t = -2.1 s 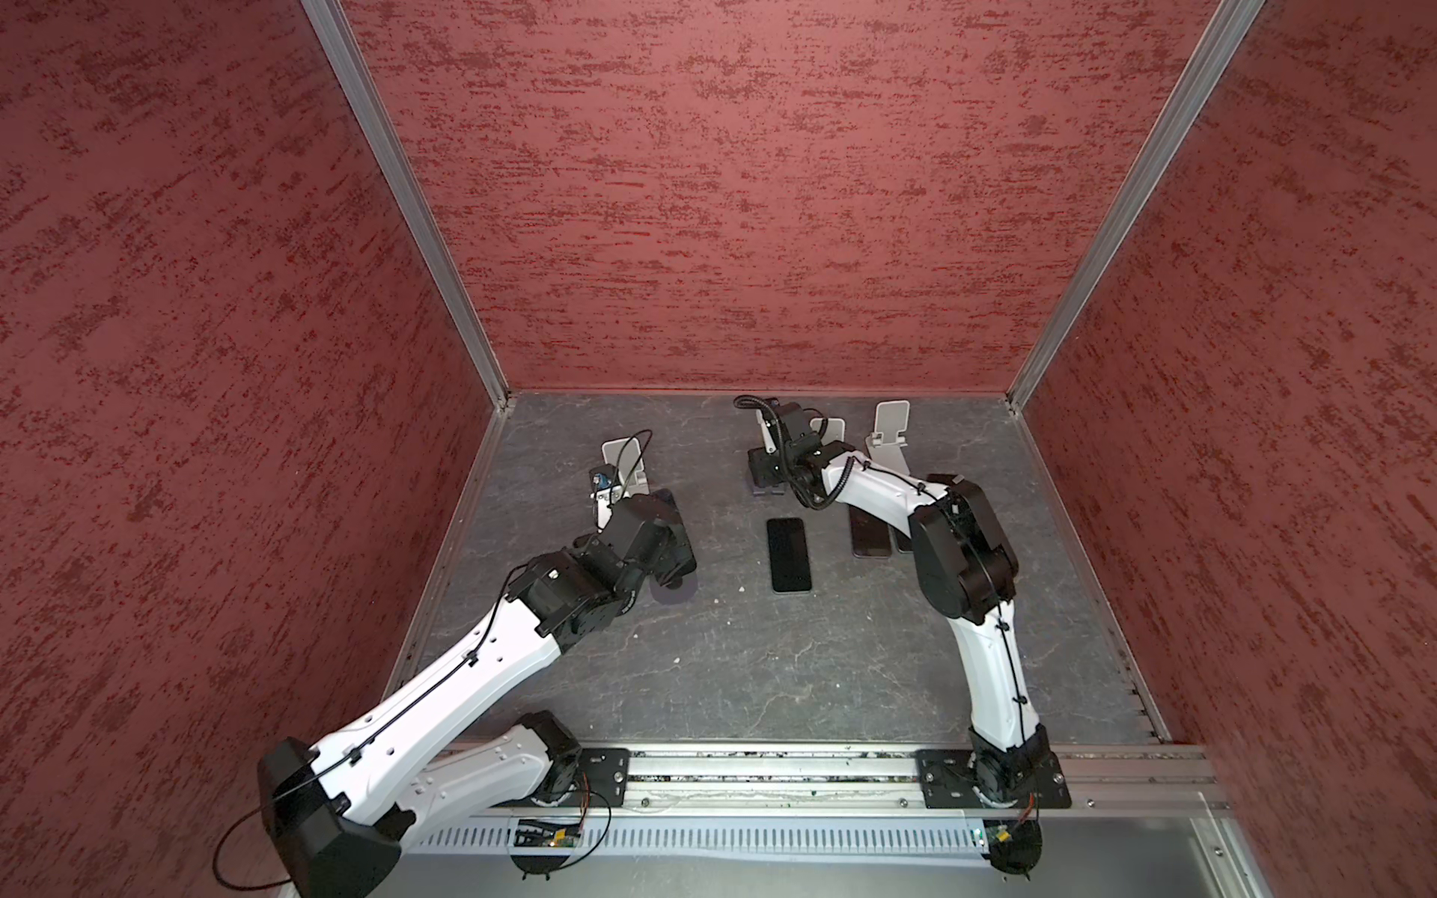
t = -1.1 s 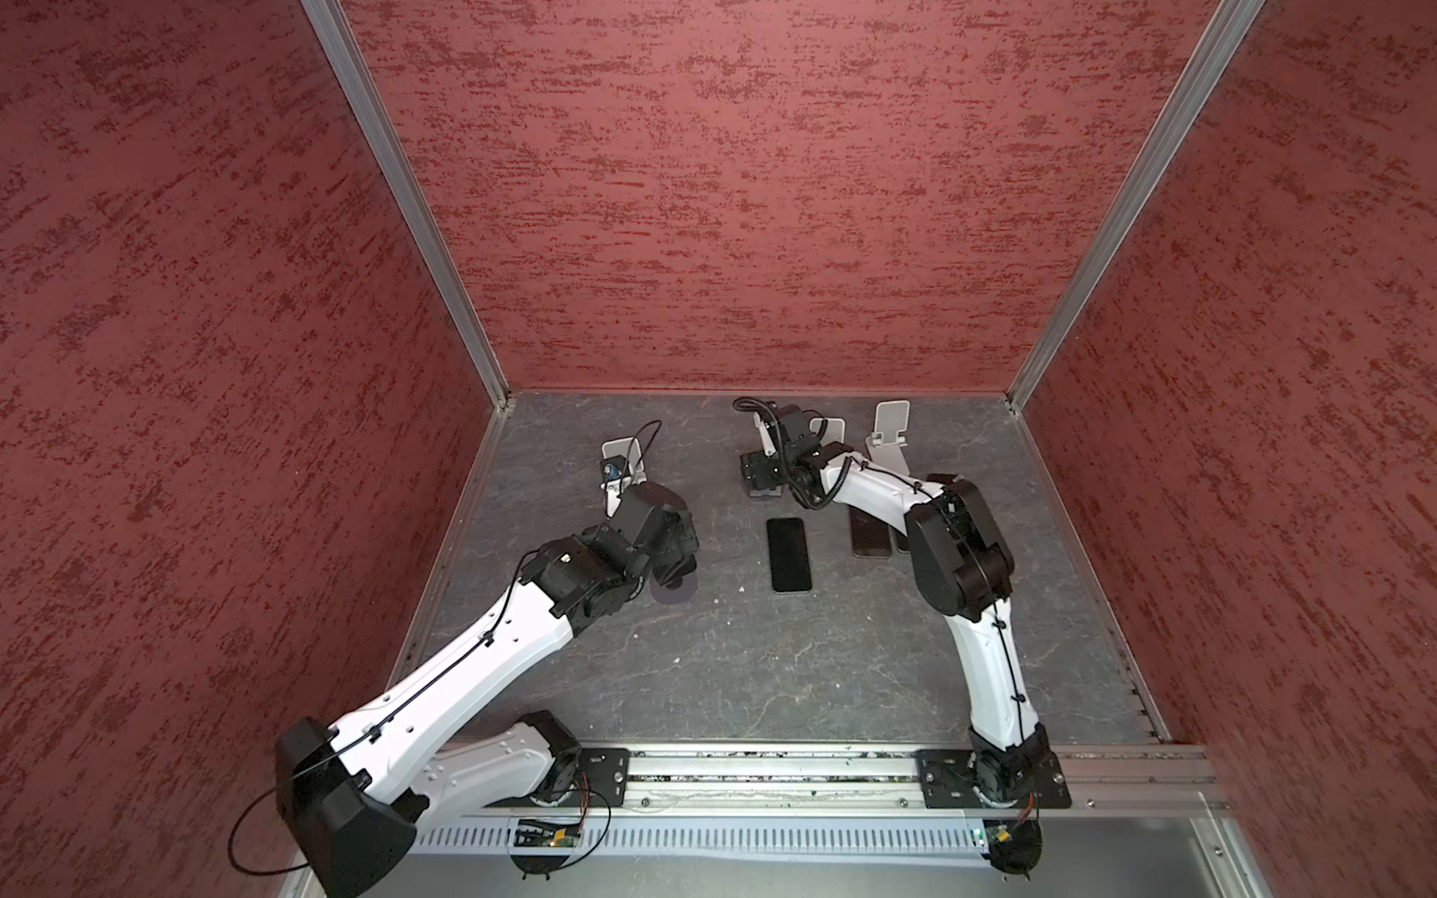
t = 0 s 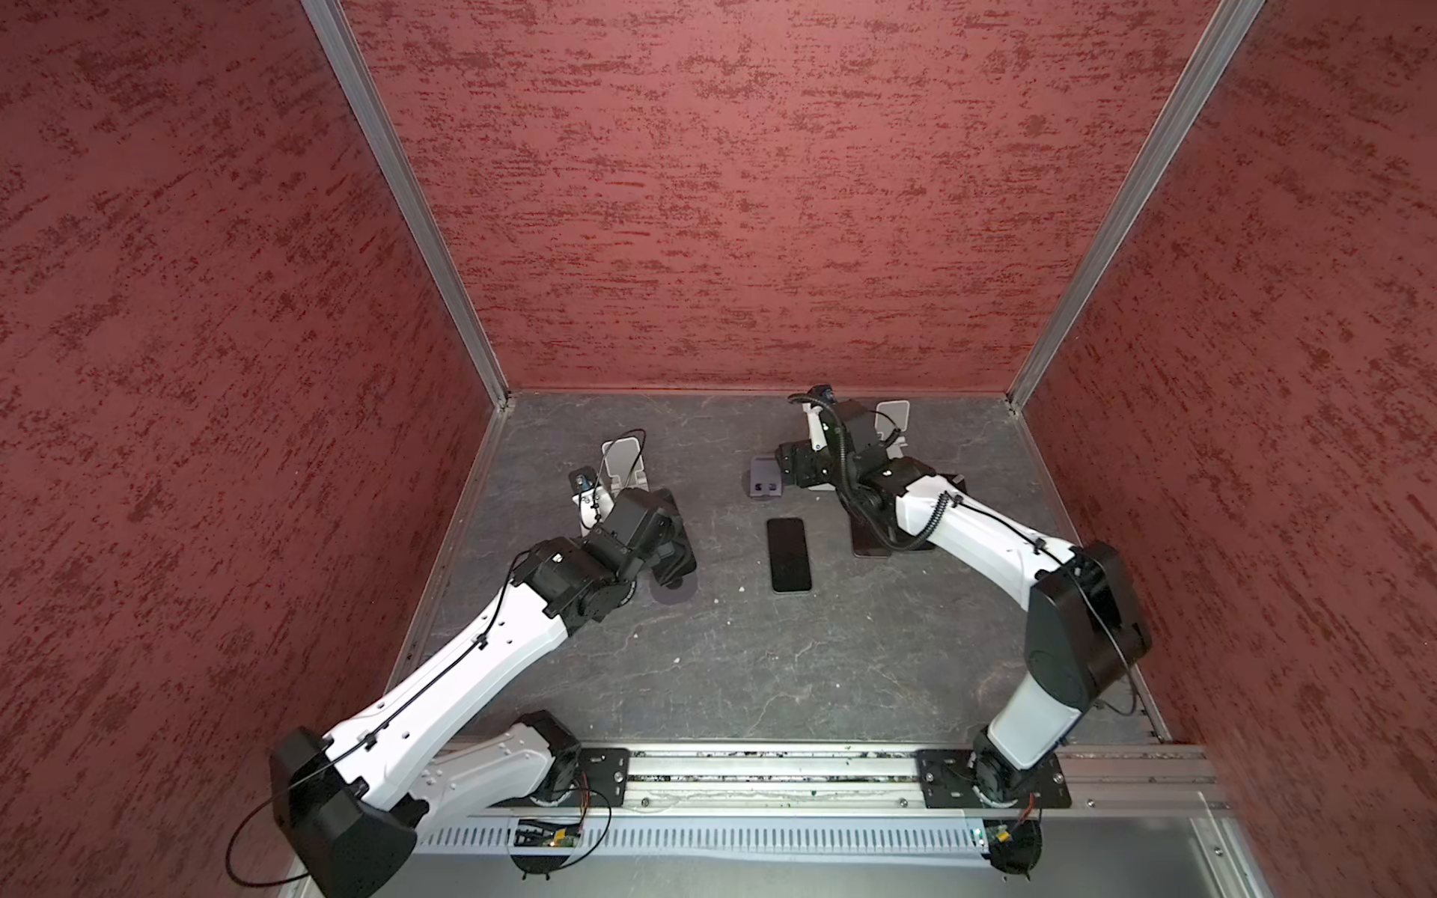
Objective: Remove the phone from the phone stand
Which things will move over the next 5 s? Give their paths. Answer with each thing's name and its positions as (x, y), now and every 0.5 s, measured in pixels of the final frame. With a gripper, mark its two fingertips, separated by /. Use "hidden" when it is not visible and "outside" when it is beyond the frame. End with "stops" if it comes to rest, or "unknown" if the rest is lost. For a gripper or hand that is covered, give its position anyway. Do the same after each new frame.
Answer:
left gripper: (626, 514)/(671, 530) (635, 516)/(684, 533) (643, 518)/(696, 536) (646, 520)/(702, 535) stops
right gripper: (779, 447)/(786, 483) (796, 466)/(802, 503) (814, 486)/(819, 523) (821, 493)/(825, 529) stops

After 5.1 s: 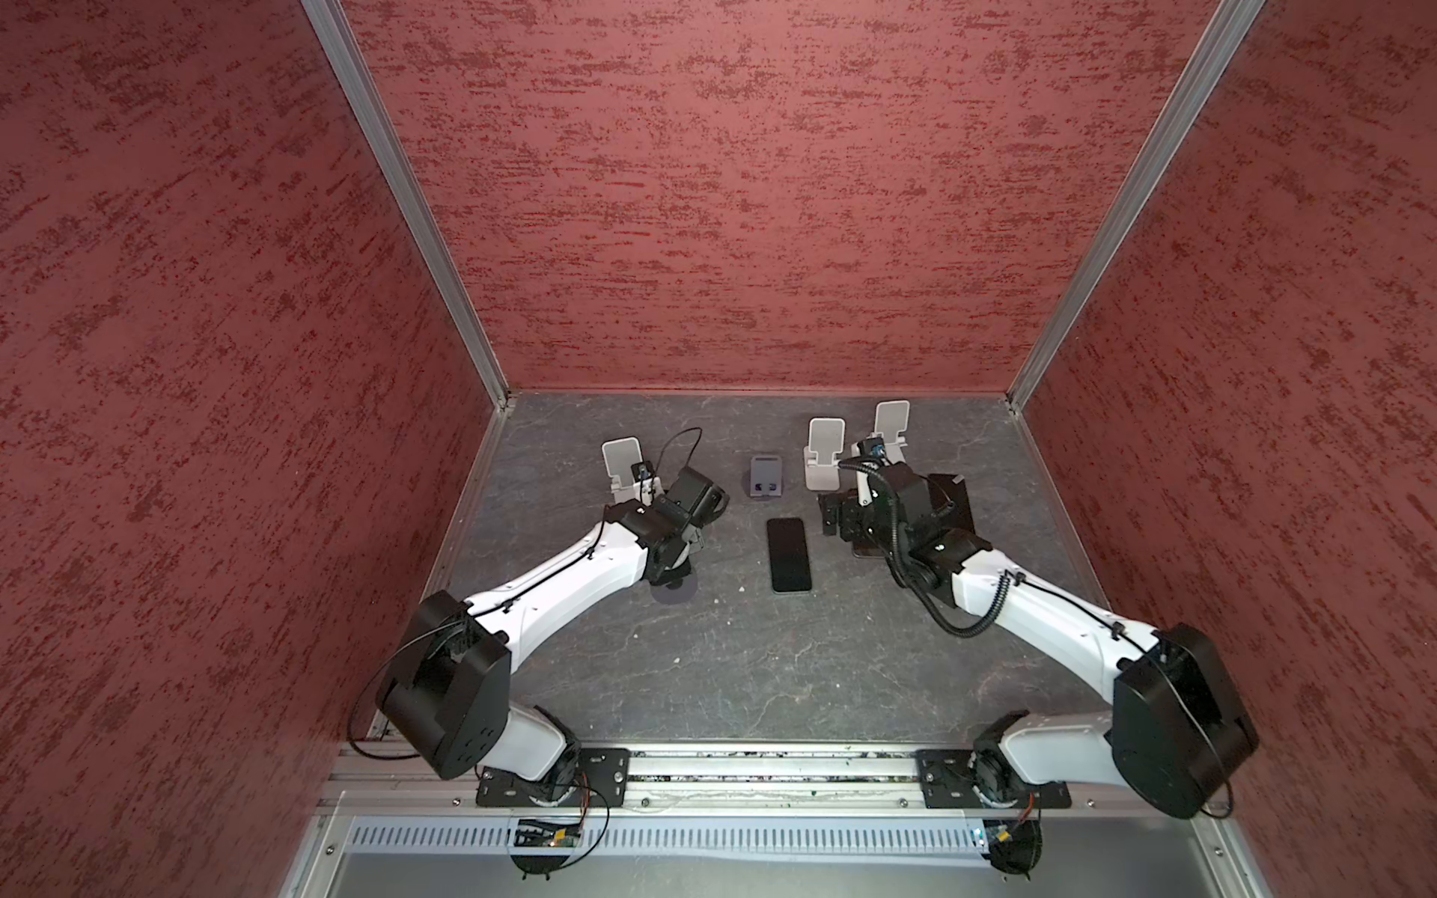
left gripper: (651, 528)/(694, 532) (668, 530)/(711, 532) (685, 532)/(727, 532) (705, 540)/(748, 540) (713, 548)/(756, 548) (716, 555)/(759, 555) stops

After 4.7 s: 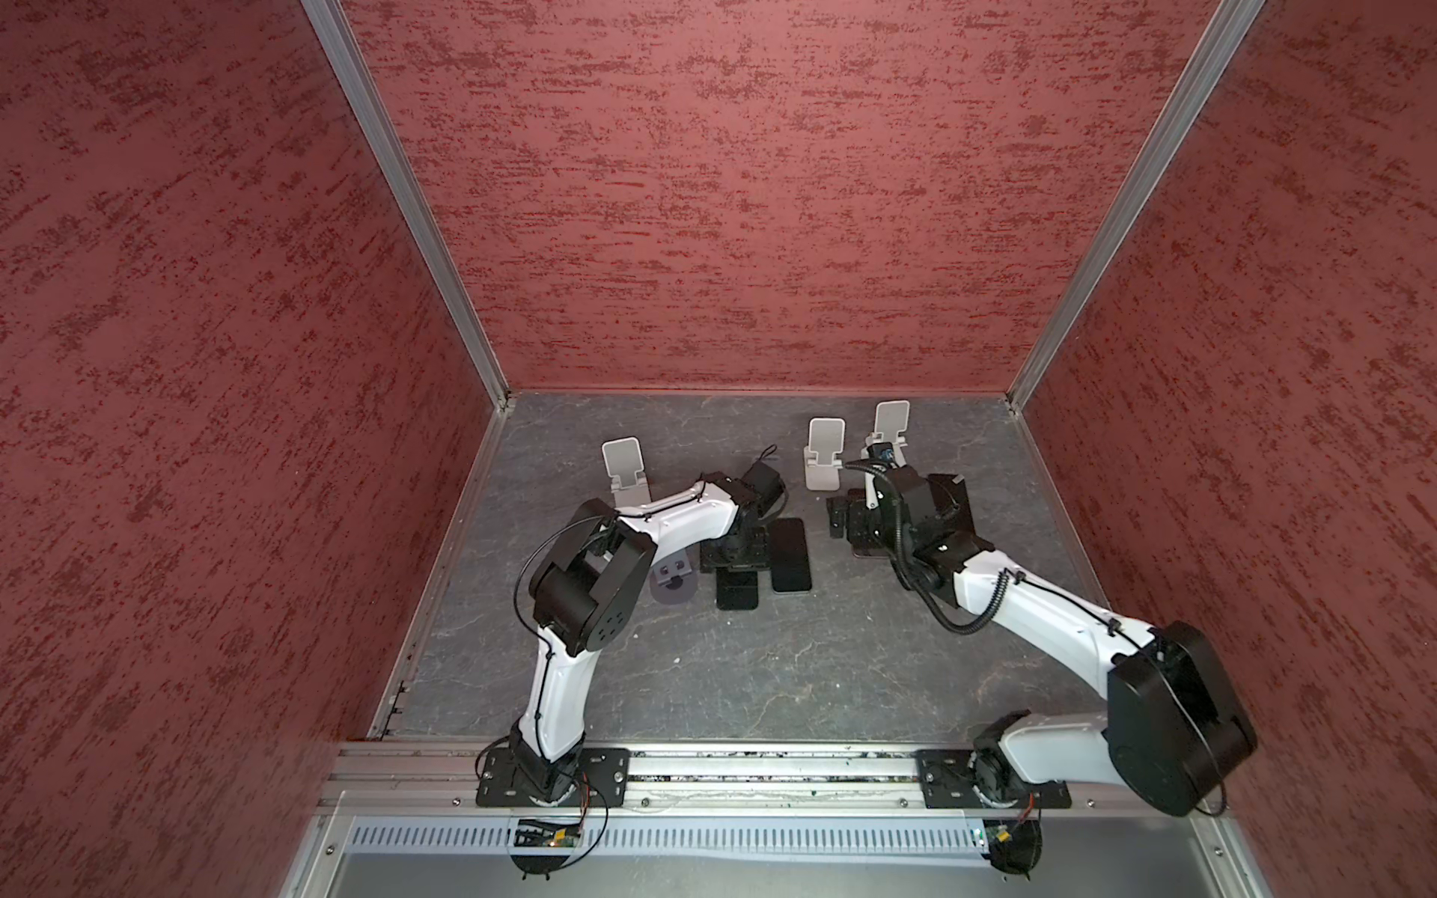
left gripper: (714, 563)/(759, 563) (713, 563)/(759, 563) (712, 562)/(759, 562) (710, 561)/(761, 561) (705, 559)/(765, 559) (701, 557)/(769, 557) (705, 549)/(777, 549) (719, 533)/(789, 535) (691, 522)/(755, 534) (667, 539)/(716, 566) (651, 543)/(694, 570)

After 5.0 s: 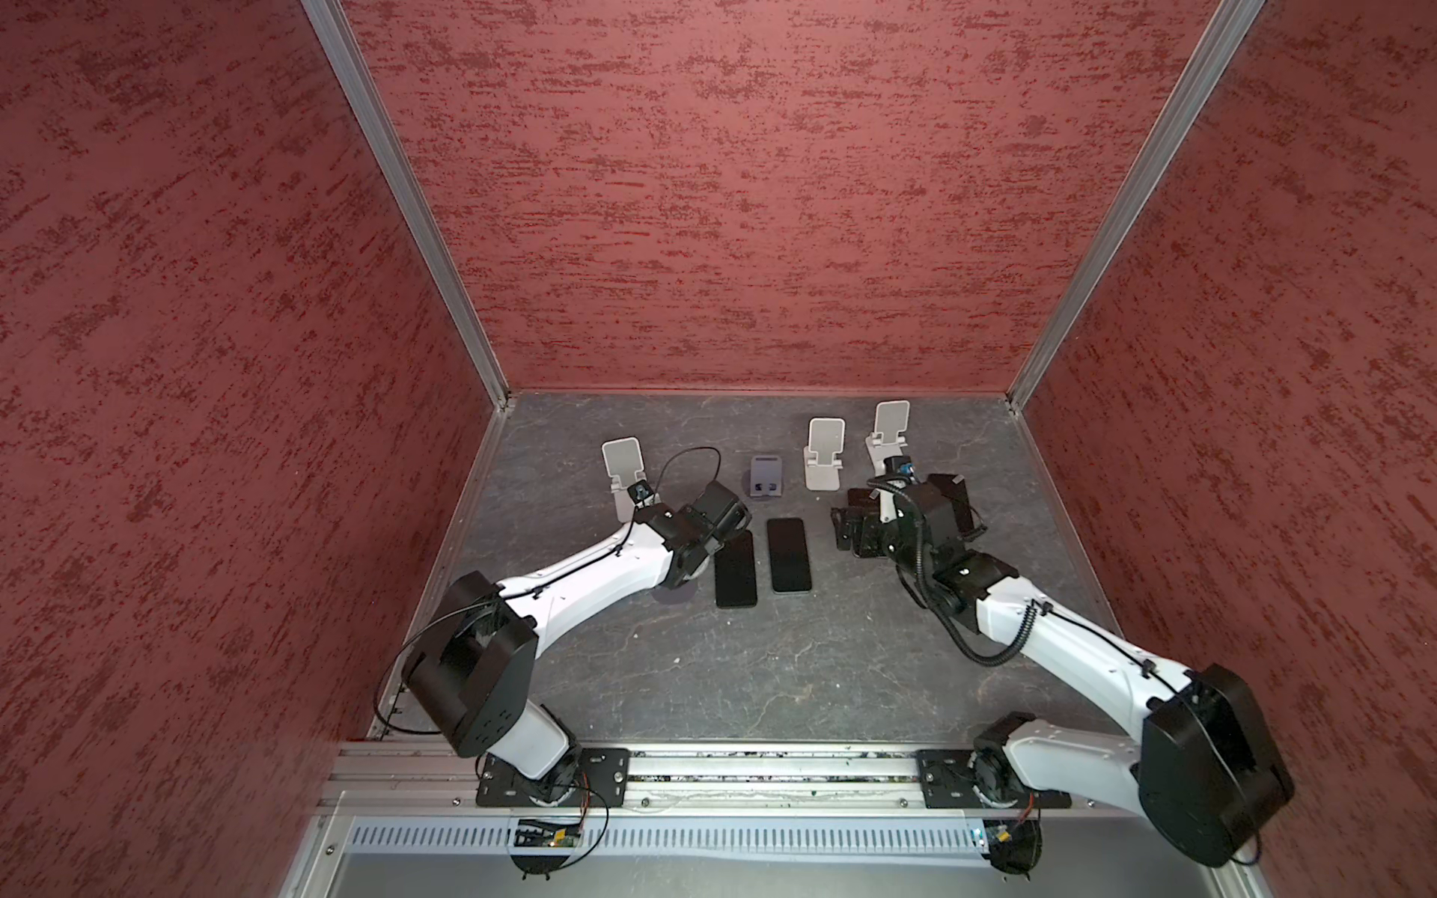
gray phone stand with round base: (674, 570) (674, 570) (674, 566) (671, 548) (685, 508) (692, 496) (692, 496) hidden (692, 496) stops
left gripper: (651, 543)/(694, 570) (653, 550)/(694, 564) (655, 550)/(692, 559) (653, 532)/(692, 539) (667, 496)/(703, 497) (672, 485)/(715, 485) (660, 492)/(716, 492) (630, 510)/(693, 510) (550, 535)/(614, 531) (524, 527)/(592, 518) (539, 521)/(606, 516)
right gripper: (833, 510)/(837, 548) (833, 510)/(837, 548) (833, 512)/(837, 548) (831, 512)/(835, 550) (827, 515)/(833, 550) (825, 511)/(829, 548) (843, 503)/(845, 539) (886, 489)/(880, 520) (925, 506)/(914, 539) (950, 514)/(941, 544) (950, 519)/(941, 548)

